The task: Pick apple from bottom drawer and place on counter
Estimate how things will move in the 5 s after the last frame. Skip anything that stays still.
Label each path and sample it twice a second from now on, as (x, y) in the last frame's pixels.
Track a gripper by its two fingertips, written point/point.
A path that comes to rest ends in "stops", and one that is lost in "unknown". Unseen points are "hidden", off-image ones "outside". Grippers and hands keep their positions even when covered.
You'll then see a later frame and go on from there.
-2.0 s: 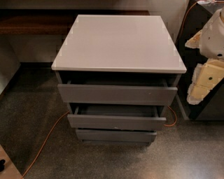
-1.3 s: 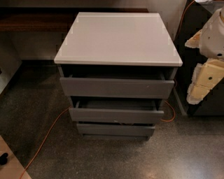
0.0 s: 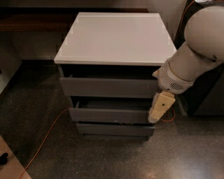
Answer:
robot gripper: (153, 74)/(152, 121) (140, 87)/(141, 134) (131, 95)/(133, 143) (126, 101)/(127, 148) (123, 105)/(123, 151) (120, 110)/(120, 154) (118, 116)/(117, 159) (115, 122)/(114, 164) (115, 126)/(113, 166) (115, 129)/(112, 167) (116, 131)/(113, 167)

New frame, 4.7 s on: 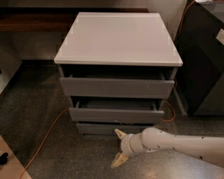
robot gripper: (115, 130)/(112, 167) (116, 132)/(113, 167) (116, 132)/(113, 167) (120, 131)/(116, 164) (125, 131)/(120, 162) (128, 128)/(124, 157) (131, 124)/(127, 151) (132, 123)/(128, 147) (132, 122)/(128, 145) (131, 121)/(127, 143) (130, 122)/(127, 138)

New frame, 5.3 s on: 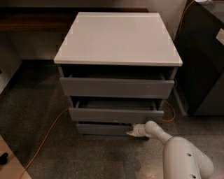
red apple: hidden hidden hidden (98, 123) (98, 129) stops
gray drawer: (116, 122) (115, 125) (115, 125) (115, 130) (115, 135) stops
white bowl: (127, 117) (127, 120) (127, 120) (127, 126) (127, 132) stops
robot gripper: (128, 123)/(126, 133) (129, 125)/(127, 133) (129, 125)/(127, 133) (129, 132)/(127, 139) (128, 138)/(127, 145) (128, 138)/(126, 145) (128, 138)/(126, 144) (128, 138)/(126, 145) (127, 138)/(126, 145) (129, 133)/(125, 150) (130, 128)/(124, 155)

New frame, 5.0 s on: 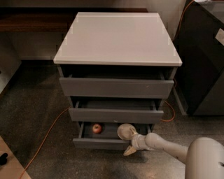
red apple: (97, 129) (97, 129) (97, 129) (97, 129) (97, 129) (97, 129) (97, 129) (97, 131) (96, 134) (96, 137) (96, 141)
gray drawer: (115, 135) (115, 135) (115, 135) (115, 135) (115, 135) (115, 135) (115, 135) (115, 137) (115, 139) (115, 141) (115, 144)
white bowl: (127, 132) (127, 132) (127, 132) (127, 132) (127, 132) (127, 132) (127, 132) (127, 135) (127, 138) (127, 141) (127, 145)
robot gripper: (130, 128)/(124, 155) (127, 129)/(124, 147) (124, 129)/(123, 139) (123, 129)/(123, 137) (123, 129)/(123, 134) (122, 131)/(122, 134) (123, 132)/(122, 136) (123, 135)/(122, 139) (123, 138)/(122, 142) (123, 142)/(122, 145) (123, 145)/(122, 150)

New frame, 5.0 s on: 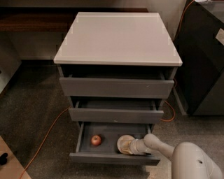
robot gripper: (123, 145)/(122, 150) (122, 146)/(121, 150) (120, 145)/(120, 149) (118, 141)/(117, 148) (113, 132)/(113, 151) (108, 128)/(109, 153) (104, 127)/(106, 153) (103, 127)/(105, 152) (101, 127)/(103, 151) (98, 129)/(100, 153) (95, 130)/(97, 153)

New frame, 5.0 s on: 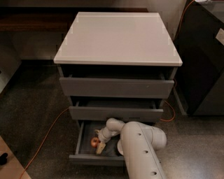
red apple: (96, 142) (96, 142) (96, 141) (96, 140) (95, 141) (96, 140) (95, 138) (93, 138) (92, 138) (89, 135) (85, 129)
robot gripper: (95, 130)/(97, 153) (94, 135)/(95, 151) (94, 135)/(95, 148) (93, 133)/(95, 147) (92, 134)/(95, 149) (92, 133)/(95, 148) (91, 131)/(95, 147) (88, 130)/(92, 147) (87, 130)/(91, 147) (83, 126)/(89, 145) (78, 120)/(85, 139)

